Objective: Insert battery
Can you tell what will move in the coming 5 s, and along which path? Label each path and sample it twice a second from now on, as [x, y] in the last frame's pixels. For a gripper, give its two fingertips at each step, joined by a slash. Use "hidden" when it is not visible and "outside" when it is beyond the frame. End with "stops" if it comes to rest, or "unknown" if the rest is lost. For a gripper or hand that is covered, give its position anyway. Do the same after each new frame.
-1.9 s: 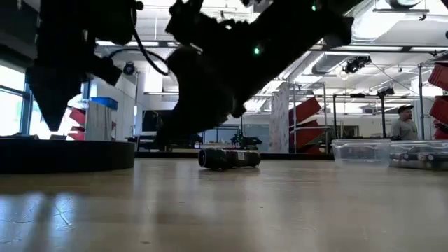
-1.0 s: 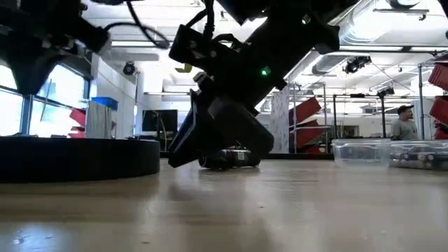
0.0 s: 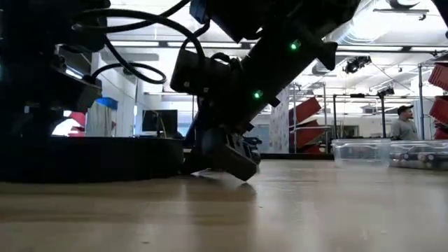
round black wall clock: [81, 160] [75, 159] [70, 158] [73, 144] [82, 128] [98, 116] [103, 106] [87, 100] [109, 87] [153, 100] [131, 115]
left gripper: [14, 150]/[31, 146] [12, 152]/[31, 147] [11, 154]/[31, 148] [9, 156]/[31, 151] [8, 160]/[32, 155] [8, 165]/[35, 159] [6, 165]/[33, 159] [1, 138]/[19, 131] [9, 77]/[28, 70] [35, 60]/[48, 53] [18, 72]/[38, 69]
right gripper: [185, 174]/[179, 168] [188, 174]/[175, 171] [191, 174]/[171, 173] [183, 156]/[168, 148] [175, 141]/[167, 123] [172, 136]/[168, 107] [166, 127]/[164, 92] [151, 98]/[149, 68] [160, 64]/[155, 45] [183, 70]/[175, 50] [173, 107]/[153, 78]

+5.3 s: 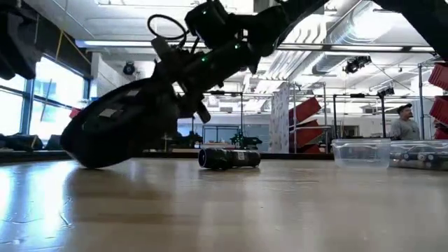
round black wall clock: [118, 124] [119, 130] [108, 130] [100, 126] [92, 121] [87, 130] [76, 146] [75, 146] [87, 122] [62, 150] [63, 153]
left gripper: [8, 78]/[32, 78] [13, 87]/[37, 87] [55, 123]/[71, 114] [61, 146]/[75, 119] [59, 142]/[70, 104] [60, 142]/[70, 115] [62, 146]/[71, 133] [67, 134]/[77, 128] [78, 98]/[91, 92] [85, 115]/[97, 110] [88, 110]/[100, 106]
right gripper: [167, 130]/[140, 94] [168, 132]/[138, 103] [167, 130]/[130, 100] [164, 128]/[131, 96] [159, 121]/[134, 89] [191, 114]/[172, 90] [272, 109]/[267, 99] [333, 111]/[336, 109] [363, 121]/[367, 120] [379, 127]/[383, 125] [407, 124]/[412, 122]

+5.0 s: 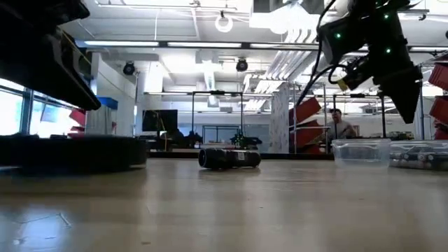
round black wall clock: [63, 153] [64, 157] [64, 157] [64, 157] [64, 157] [64, 157] [60, 157] [47, 157] stops
small dark battery: hidden hidden hidden hidden [372, 156] [370, 154] [355, 138] [289, 94] [230, 94] [211, 83] [193, 55]
nearly empty clear plastic tub: [361, 153] [361, 153] [341, 153] [310, 153] [307, 153] stops
clear plastic tub of batteries: [427, 155] [427, 155] [409, 155] [383, 155] [379, 155] [374, 155] stops
left gripper: [88, 110]/[100, 106] [112, 97]/[118, 92] [124, 99]/[129, 95] [121, 105]/[126, 101] [114, 112]/[119, 108] [108, 116]/[113, 111] [82, 136]/[89, 130] [63, 126]/[71, 121] [53, 133]/[58, 129] [71, 135]/[79, 133] [129, 77]/[134, 73]
right gripper: [407, 124]/[412, 122] [441, 146]/[447, 142] [402, 150]/[408, 148] [373, 151]/[380, 150] [368, 155]/[377, 154] [367, 154]/[375, 153] [356, 141]/[361, 140] [294, 103]/[298, 101] [235, 109]/[233, 103] [215, 100]/[211, 94] [195, 75]/[190, 68]

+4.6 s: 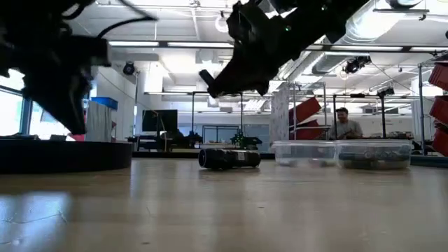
round black wall clock: [47, 157] [47, 157] [47, 157] [47, 157] [47, 157] [47, 157] [47, 157] [66, 157] [112, 156] [127, 157] [130, 157]
small dark battery: [209, 80] [189, 49] [183, 35] [183, 35] [170, 49] [123, 76] [67, 101] [78, 102] [106, 97] [142, 114] [149, 134]
left gripper: [76, 135]/[85, 133] [142, 63]/[147, 58] [174, 43]/[175, 35] [187, 39]/[189, 31] [177, 47]/[180, 41] [132, 73]/[138, 69] [78, 102]/[87, 100] [88, 101]/[97, 99] [114, 95]/[122, 92] [148, 112]/[156, 109] [153, 136]/[162, 134]
right gripper: [213, 97]/[209, 91] [190, 69]/[186, 62] [183, 58]/[179, 50] [182, 57]/[178, 50] [184, 63]/[179, 56] [169, 83]/[165, 77] [124, 118]/[120, 113] [114, 138]/[110, 133] [168, 146]/[165, 142] [197, 130]/[193, 126] [206, 122]/[202, 118]

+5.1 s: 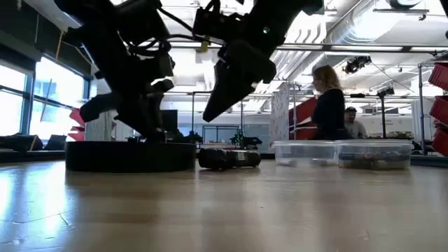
round black wall clock: [131, 157] [126, 157] [121, 157] [118, 157] [118, 157] [119, 157] [118, 158] [118, 159] [116, 159] [123, 159] [127, 159]
small dark battery: [149, 138] [144, 140] [139, 141] [135, 140] [134, 140] [137, 140] hidden hidden hidden hidden hidden
left gripper: [153, 141]/[162, 139] [147, 143]/[156, 140] [140, 143]/[149, 141] [132, 136]/[140, 133] [108, 135]/[112, 133] [78, 145]/[83, 143] [76, 150]/[84, 148] [77, 151]/[85, 149] [77, 151]/[85, 149] [80, 151]/[88, 149] [82, 151]/[90, 149]
right gripper: [207, 122]/[203, 117] [203, 119]/[199, 114] [202, 116]/[198, 112] [202, 107]/[199, 103] [188, 105]/[185, 101] [164, 112]/[161, 108] [157, 115]/[153, 110] [148, 130]/[145, 125] [143, 142]/[139, 137] [143, 135]/[139, 130] [148, 138]/[145, 133]

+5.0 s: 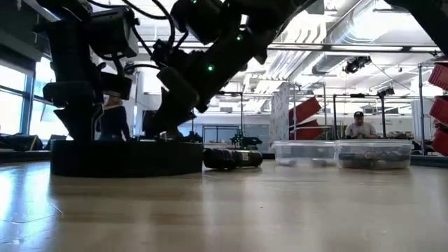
round black wall clock: [127, 159] [125, 159] [125, 159] [125, 159] [125, 159] [121, 159] [105, 152] [116, 115] [119, 96] [120, 83] [120, 69]
left gripper: [82, 151]/[90, 149] [82, 150]/[90, 148] [118, 102]/[122, 99] [84, 104]/[91, 101] [90, 138]/[99, 132] [86, 152]/[101, 143] [77, 141]/[91, 131] [86, 89]/[107, 74] [80, 62]/[102, 48] [71, 41]/[90, 29] [61, 20]/[79, 11]
right gripper: [148, 138]/[145, 133] [150, 142]/[147, 138] [130, 113]/[124, 106] [109, 72]/[86, 59] [66, 43]/[48, 33] [84, 45]/[74, 36] [121, 71]/[112, 60] [149, 77]/[134, 52] [150, 70]/[140, 45] [145, 60]/[142, 39] [140, 50]/[143, 33]

